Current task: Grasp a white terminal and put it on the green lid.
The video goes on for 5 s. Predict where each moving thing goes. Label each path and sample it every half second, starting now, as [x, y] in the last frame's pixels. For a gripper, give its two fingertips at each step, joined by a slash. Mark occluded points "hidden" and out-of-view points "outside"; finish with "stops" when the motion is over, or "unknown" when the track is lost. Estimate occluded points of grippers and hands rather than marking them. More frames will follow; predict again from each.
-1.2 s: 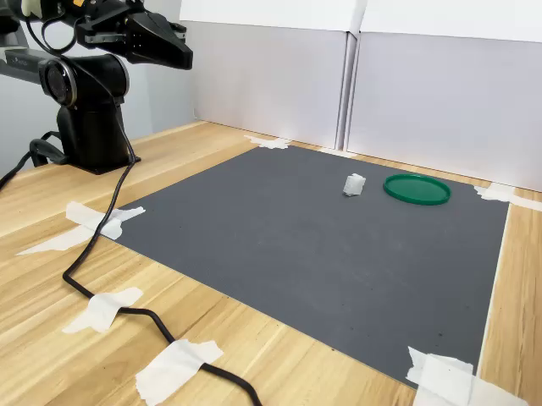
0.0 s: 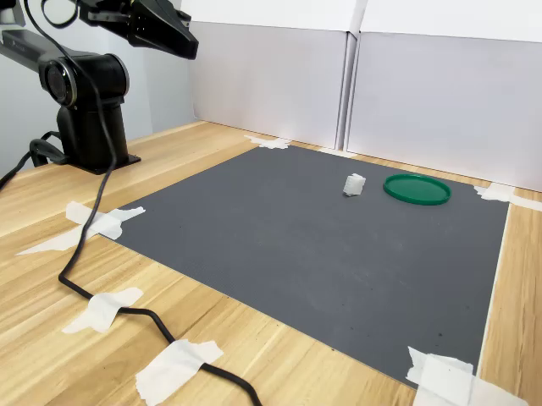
white terminal block: [354, 184] [354, 184] [354, 184] [354, 184] [354, 184] [354, 184] [354, 184] [354, 184] [359, 183] [387, 175] [411, 172]
black robot gripper: [193, 51]/[196, 49] [203, 62]/[206, 61] [220, 58]/[223, 56] [261, 86]/[264, 83] [302, 114]/[305, 111] [343, 143]/[346, 139] [346, 164]/[351, 157] [350, 185]/[356, 176] [357, 190]/[361, 184] [387, 182]/[387, 176] [412, 176]/[408, 169]

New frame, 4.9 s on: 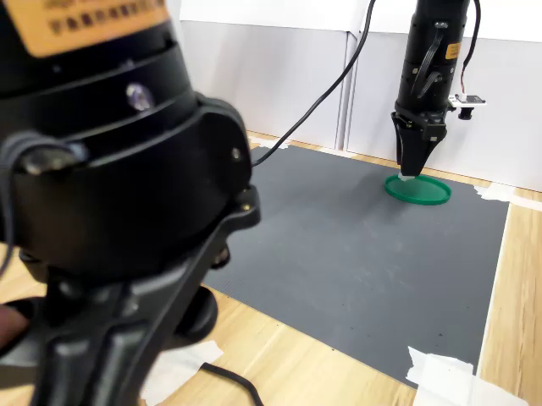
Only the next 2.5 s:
white terminal block: [409, 169] [419, 183] [425, 186] stops
black robot gripper: [411, 175]/[407, 170] [416, 181]/[408, 167] [439, 91]/[435, 88] [324, 16]/[325, 14] [196, 36]/[198, 34] [188, 51]/[190, 49]

